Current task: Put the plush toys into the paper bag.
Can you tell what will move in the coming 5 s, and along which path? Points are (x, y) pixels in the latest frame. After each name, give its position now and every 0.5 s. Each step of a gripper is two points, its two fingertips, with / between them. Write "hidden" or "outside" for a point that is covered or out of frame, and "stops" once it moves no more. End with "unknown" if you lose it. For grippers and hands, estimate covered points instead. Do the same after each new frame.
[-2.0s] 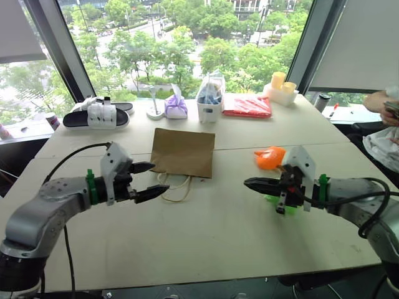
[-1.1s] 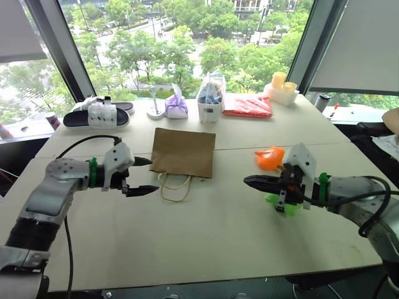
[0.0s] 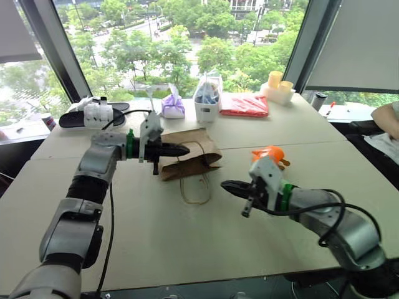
brown paper bag: (188, 155) (188, 163) (188, 167) (189, 173) (189, 173) (190, 172) (189, 173) (188, 174) (176, 176) (180, 181) (180, 181)
green plush toy: hidden hidden (277, 194) (277, 194) (280, 194) (275, 182) (243, 161) (202, 168) (193, 171) (188, 181) (188, 181)
left gripper: (190, 149)/(190, 151) (194, 121)/(195, 123) (195, 105)/(195, 107) (202, 130)/(202, 132) (204, 135)/(205, 137) (204, 132)/(205, 134) (204, 129)/(205, 131) (204, 122)/(205, 124) (207, 123)/(208, 125) (194, 123)/(195, 125) (193, 123)/(194, 125)
right gripper: (221, 185)/(222, 183) (202, 183)/(204, 181) (200, 182)/(204, 178) (243, 180)/(257, 167) (262, 204)/(279, 186) (265, 188)/(273, 180) (232, 166)/(237, 160) (190, 174)/(195, 167) (185, 175)/(193, 163) (254, 145)/(274, 132) (251, 161)/(269, 151)

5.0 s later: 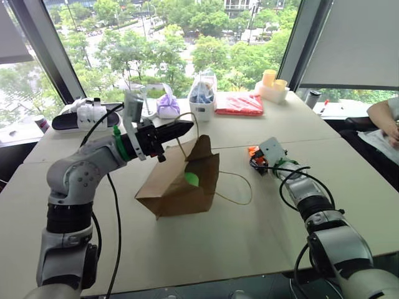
brown paper bag: (180, 181) (178, 182) (179, 179) (170, 176) (170, 177) (171, 178) (172, 177) (170, 176) (188, 169) (193, 167) (198, 167)
green plush toy: (188, 181) (187, 181) (188, 178) hidden hidden hidden (176, 179) (173, 179) hidden hidden hidden
orange plush toy: (264, 156) (259, 148) (212, 164) (183, 169) (187, 173) (190, 176) (194, 178) (191, 178) (193, 155) (194, 150) (200, 151)
left gripper: (193, 123)/(194, 125) (192, 123)/(193, 125) (185, 125)/(186, 127) (183, 119)/(184, 121) (180, 118)/(181, 120) (177, 117)/(177, 118) (174, 115)/(174, 117) (171, 113)/(172, 115) (166, 111)/(166, 112) (167, 118)/(171, 122) (164, 134)/(175, 142)
right gripper: (251, 161)/(269, 151) (251, 152)/(258, 146) (203, 171)/(207, 163) (175, 176)/(181, 168) (194, 184)/(204, 173) (214, 192)/(227, 179) (223, 198)/(238, 186) (216, 204)/(223, 199) (224, 145)/(227, 143) (228, 127)/(233, 125) (234, 138)/(245, 134)

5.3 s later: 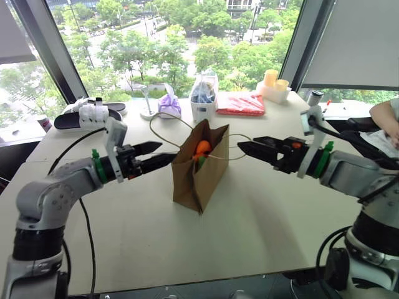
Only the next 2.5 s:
brown paper bag: (200, 166) (201, 166) (205, 167) (208, 169) (212, 172) (216, 175)
orange plush toy: (203, 152) (204, 152) (206, 152) (211, 155) (222, 163) (233, 170)
left gripper: (163, 144)/(178, 154) (170, 168)/(185, 185) (187, 171)/(204, 189) (192, 169)/(207, 184) (190, 166)/(198, 174) (191, 168)/(193, 169)
right gripper: (237, 144)/(252, 139) (252, 153)/(260, 150) (221, 170)/(223, 168) (222, 169)/(224, 167) (264, 169)/(266, 167) (299, 168)/(300, 166)

